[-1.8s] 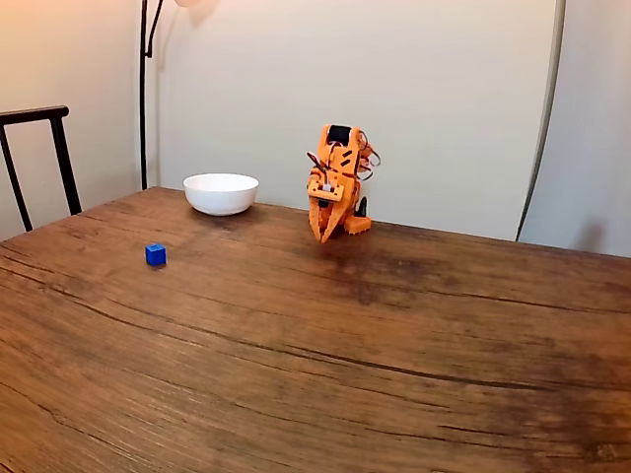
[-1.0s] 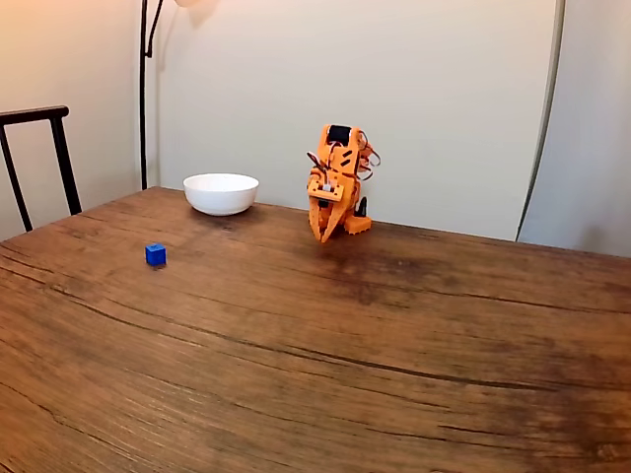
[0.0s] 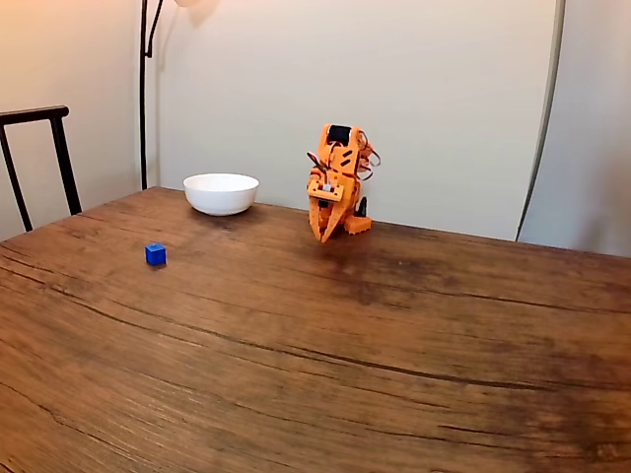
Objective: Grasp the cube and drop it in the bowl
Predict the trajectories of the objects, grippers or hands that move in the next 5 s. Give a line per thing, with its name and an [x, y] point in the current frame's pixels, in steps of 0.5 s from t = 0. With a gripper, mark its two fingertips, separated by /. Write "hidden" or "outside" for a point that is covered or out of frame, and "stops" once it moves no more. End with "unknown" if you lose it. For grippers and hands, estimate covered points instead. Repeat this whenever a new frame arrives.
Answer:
gripper: [318, 235]/[318, 235] [318, 235]/[318, 235] [318, 235]/[318, 235] [298, 224]/[297, 224] [254, 191]/[254, 191] [244, 181]/[244, 181] [241, 149]/[241, 149] [210, 136]/[210, 136] [151, 170]/[151, 170] [130, 205]/[130, 205] [128, 217]/[124, 211]

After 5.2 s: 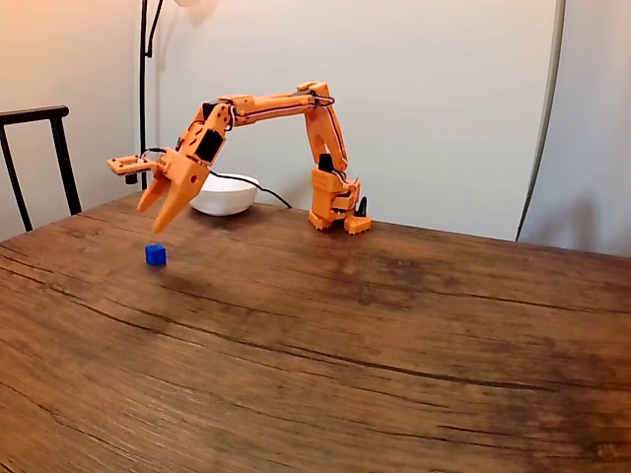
blue cube: [155, 254] [155, 254] [155, 254] [155, 255] [158, 258] [159, 259] [159, 252] [162, 220] [166, 187] [173, 152] [186, 134]
gripper: [131, 217]/[125, 210] [148, 245]/[138, 233] [144, 253]/[133, 239] [146, 265]/[136, 250] [145, 268]/[140, 261] [135, 264]/[131, 257] [137, 265]/[134, 261] [130, 252]/[128, 248] [135, 189]/[136, 188] [141, 140]/[143, 142] [171, 113]/[176, 116]

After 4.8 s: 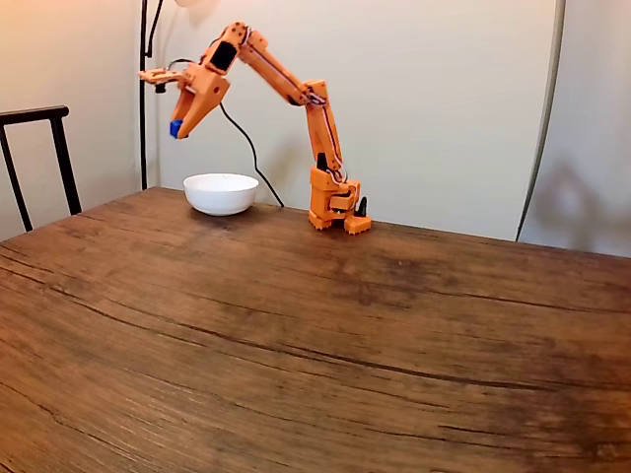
blue cube: [177, 129] [200, 141] [222, 153] hidden hidden hidden hidden hidden hidden hidden hidden
gripper: [154, 121]/[159, 124] [196, 115]/[202, 119] [212, 149]/[219, 151] [205, 156]/[212, 159] [200, 172]/[218, 179] [199, 149]/[200, 150] [244, 113]/[244, 114] [311, 106]/[309, 107] [326, 155]/[324, 156] [319, 215]/[318, 215] [318, 235]/[317, 235]

